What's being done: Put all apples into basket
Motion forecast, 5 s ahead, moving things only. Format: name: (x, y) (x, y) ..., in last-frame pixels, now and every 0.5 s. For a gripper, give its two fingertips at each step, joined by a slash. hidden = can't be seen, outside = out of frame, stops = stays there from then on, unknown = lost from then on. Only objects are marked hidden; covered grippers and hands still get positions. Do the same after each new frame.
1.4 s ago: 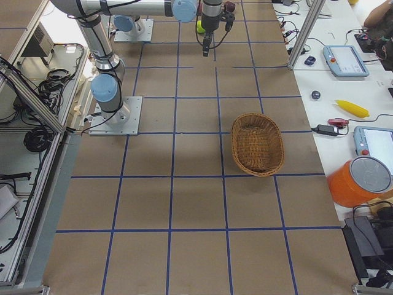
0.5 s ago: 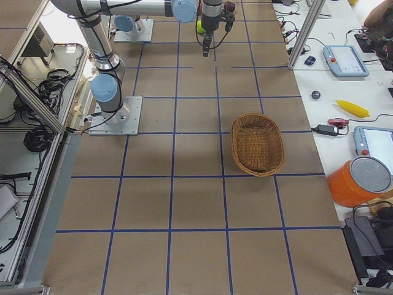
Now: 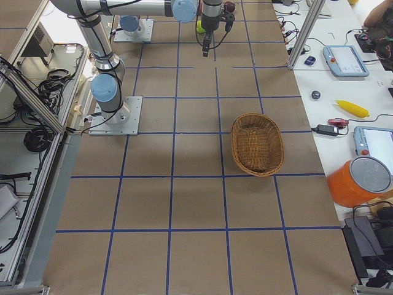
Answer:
green apple: (202, 27) (202, 27) (202, 27) (203, 30) (207, 42) (211, 53) (213, 59) (213, 61) stops
robot's left gripper: outside/(207, 7) (201, 15)/(204, 22) (201, 22)/(204, 28) (202, 24)/(205, 29) (208, 32)/(214, 38) (210, 52)/(218, 57) (209, 56)/(218, 62) (212, 47)/(220, 52) (211, 23)/(215, 31) (206, 0)/(207, 8) outside/(202, 3)
robot's right gripper: (209, 45)/(206, 56) (208, 45)/(205, 57) (208, 45)/(205, 57) (208, 45)/(206, 57) (209, 47)/(206, 59) (209, 58)/(204, 71) (211, 61)/(206, 74) (218, 56)/(215, 69) (220, 46)/(221, 58) (217, 45)/(220, 56) (214, 49)/(218, 60)

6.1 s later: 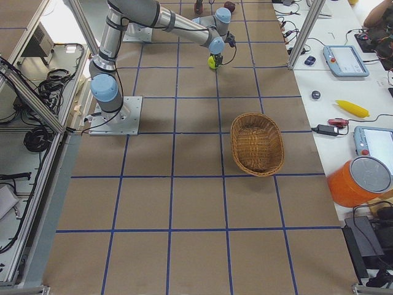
green apple: (214, 63) (230, 86) (246, 109) (257, 130) (254, 149) (253, 161) stops
red-yellow apple: (198, 9) (202, 17) (205, 25) (208, 35) (210, 51) (212, 61) stops
robot's left gripper: (200, 6)/(197, 12) (203, 8)/(202, 13) (205, 16)/(206, 22) (208, 33)/(211, 39) (210, 56)/(216, 61) (210, 62)/(217, 67) (215, 51)/(223, 56) (218, 27)/(224, 33) (219, 8)/(221, 15) outside/(225, 2) outside/(228, 1)
robot's right gripper: (212, 57)/(216, 67) (219, 52)/(223, 62) (242, 79)/(243, 92) (257, 127)/(260, 141) (255, 149)/(257, 163) (253, 154)/(255, 170) (252, 133)/(254, 149) (244, 78)/(246, 93) (228, 47)/(230, 60) (216, 46)/(219, 58) (211, 52)/(214, 63)

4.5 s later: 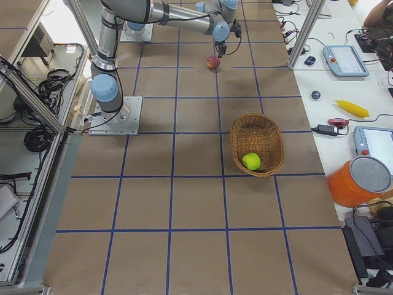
red-yellow apple: (213, 62) (213, 62) (214, 63) (227, 69) (240, 76) (250, 89) (253, 112) (255, 130) (255, 142) (255, 147) (255, 147)
dark red apple: hidden hidden (229, 7) (229, 7) (229, 7) (229, 7) (229, 7) (227, 15) (224, 31) (221, 43) (219, 51)
robot's left gripper: outside/(225, 2) outside/(228, 1) outside/(230, 5) (230, 1)/(229, 7) (228, 3)/(228, 9) (228, 4)/(228, 9) (227, 5)/(227, 10) (221, 15)/(224, 20) (220, 32)/(225, 38) (214, 57)/(219, 63) (213, 56)/(219, 63)
robot's right gripper: (216, 46)/(219, 58) (211, 52)/(214, 63) (210, 55)/(213, 66) (213, 57)/(216, 67) (231, 55)/(232, 65) (253, 88)/(253, 100) (255, 124)/(256, 137) (256, 137)/(256, 150) (256, 135)/(256, 150) (252, 111)/(252, 127) (250, 89)/(252, 103)

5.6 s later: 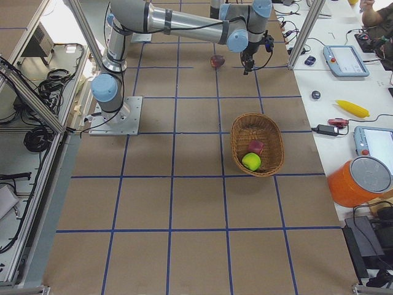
dark red apple: (217, 61) (217, 61) (217, 61) (217, 61) (224, 61) (233, 62) (242, 63) (248, 81) (252, 105) (256, 130) (257, 131)
robot's left gripper: (213, 27)/(217, 35) outside outside outside outside stops
robot's right gripper: (242, 59)/(244, 71) (231, 46)/(234, 58) (221, 46)/(225, 57) (217, 53)/(219, 64) (214, 56)/(216, 66) (219, 53)/(221, 63) (241, 56)/(241, 66) (254, 89)/(254, 100) (257, 116)/(258, 128) (255, 119)/(256, 132) (254, 104)/(253, 118)

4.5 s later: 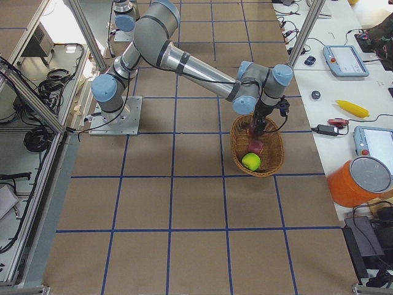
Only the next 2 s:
robot's right gripper: (255, 119)/(256, 132) (254, 104)/(253, 118) (234, 58)/(233, 70) (210, 41)/(211, 53) (207, 42)/(207, 55)

